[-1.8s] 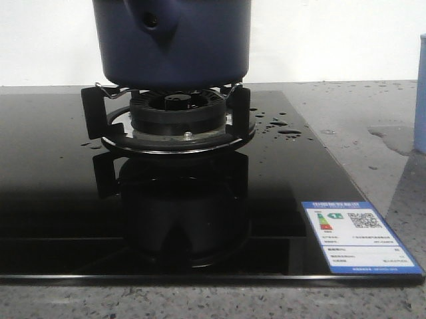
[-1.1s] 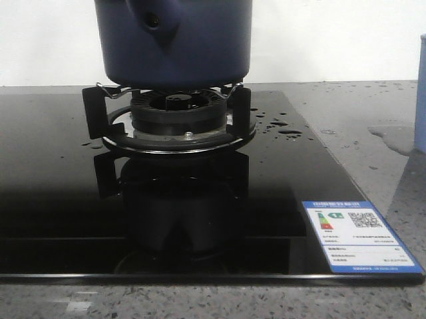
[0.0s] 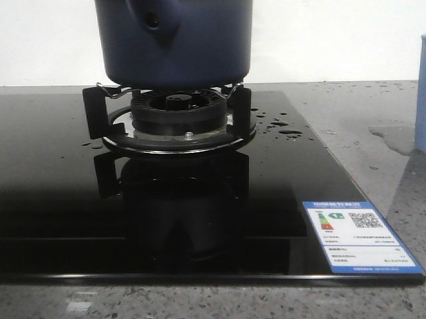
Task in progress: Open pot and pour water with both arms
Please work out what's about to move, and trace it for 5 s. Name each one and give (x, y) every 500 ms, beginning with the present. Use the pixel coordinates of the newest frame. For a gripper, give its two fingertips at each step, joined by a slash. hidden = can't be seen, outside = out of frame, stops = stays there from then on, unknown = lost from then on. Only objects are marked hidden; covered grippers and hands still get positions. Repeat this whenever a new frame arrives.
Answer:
right gripper: outside outside (417, 84)/(425, 78) (397, 96)/(424, 82) outside outside outside outside outside outside outside

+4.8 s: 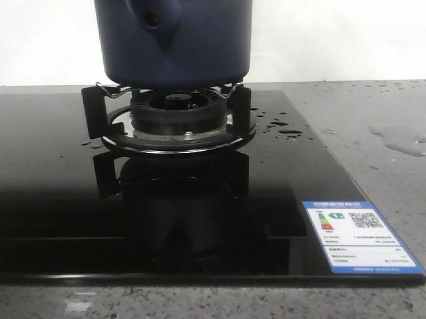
light blue cup: hidden hidden hidden hidden hidden (417, 56) hidden hidden hidden (414, 78) (413, 81)
right gripper: outside outside outside outside outside (395, 68)/(421, 58) outside outside outside (393, 45)/(419, 43) outside

